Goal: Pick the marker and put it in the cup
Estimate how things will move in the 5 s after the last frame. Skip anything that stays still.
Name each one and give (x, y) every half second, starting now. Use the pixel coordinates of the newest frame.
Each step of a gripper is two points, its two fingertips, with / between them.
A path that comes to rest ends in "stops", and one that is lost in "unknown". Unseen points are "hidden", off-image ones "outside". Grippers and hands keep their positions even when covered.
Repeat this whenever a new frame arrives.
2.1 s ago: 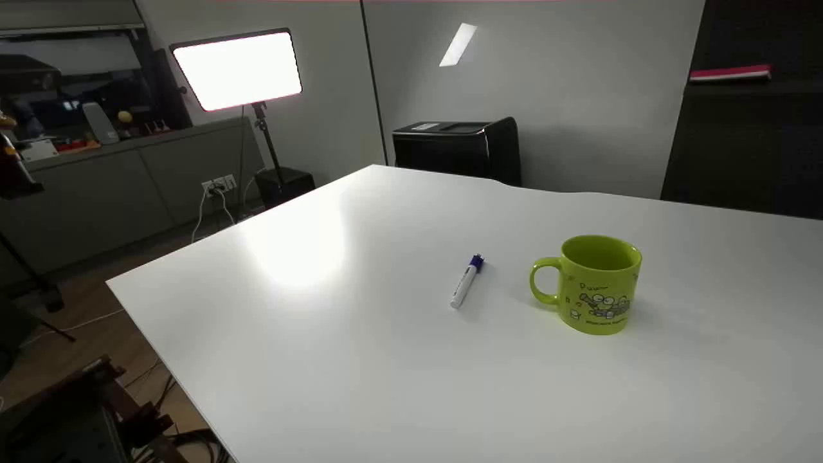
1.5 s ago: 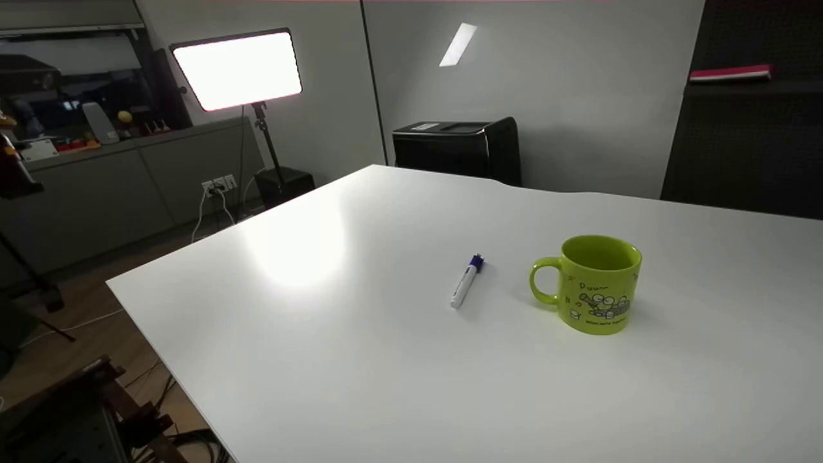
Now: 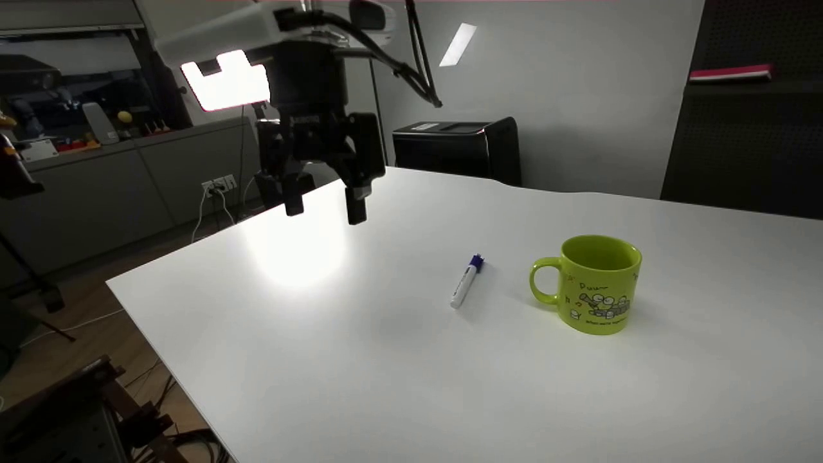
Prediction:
black two-finger robot gripper: (296, 213)/(356, 223) (370, 244)/(431, 263) (415, 248)/(477, 268) (422, 248)/(483, 267) (418, 252)/(480, 270) (417, 265)/(475, 277) (416, 279)/(471, 285) (427, 282)/(483, 287) (441, 284)/(497, 289) (453, 285)/(495, 289) (464, 285)/(488, 288)

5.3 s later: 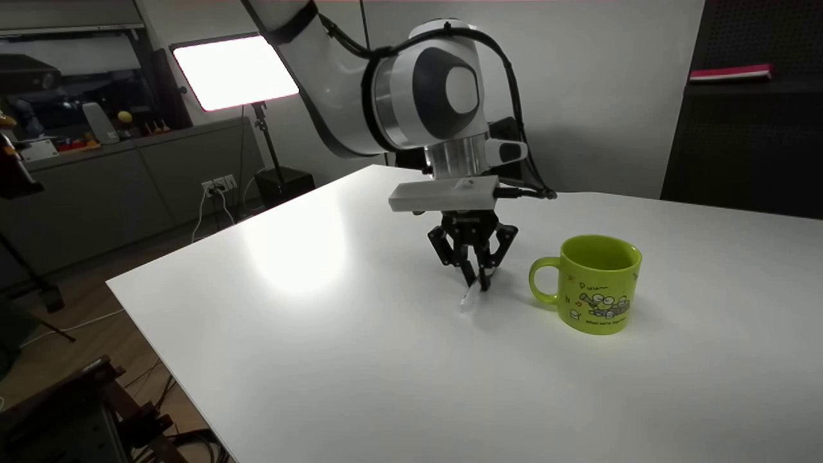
white marker with blue cap: (478, 282) (484, 267) (496, 246) (518, 218) (535, 199) (548, 196) (568, 196) (591, 193) (611, 197) (622, 203) (620, 199)
black two-finger robot gripper: (472, 286)/(484, 288) (478, 270)/(491, 274) (489, 249)/(502, 252) (513, 222)/(526, 224) (530, 203)/(543, 204) (544, 200)/(557, 199) (562, 200)/(577, 199) (585, 197)/(600, 195) (604, 201)/(621, 198) (616, 208)/(633, 205) (614, 204)/(632, 202)

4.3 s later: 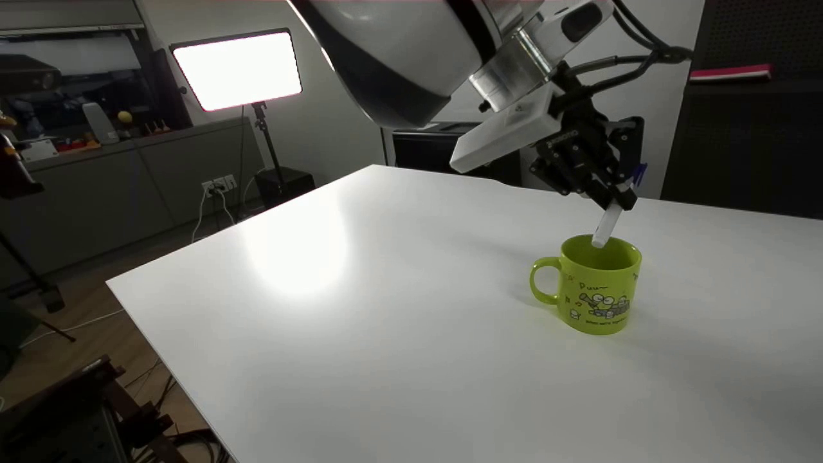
white marker with blue cap: (619, 205) (626, 201) (612, 196) (606, 207) (604, 223) (604, 242) (603, 260) stops
black two-finger robot gripper: (612, 210)/(630, 207) (619, 206)/(637, 203) (606, 201)/(623, 200) (601, 211)/(618, 210) (599, 223)/(619, 222) (598, 234)/(626, 234) (597, 244)/(632, 245) (594, 239)/(655, 238) (583, 220)/(647, 212) (551, 197)/(609, 185) (499, 193)/(549, 187)

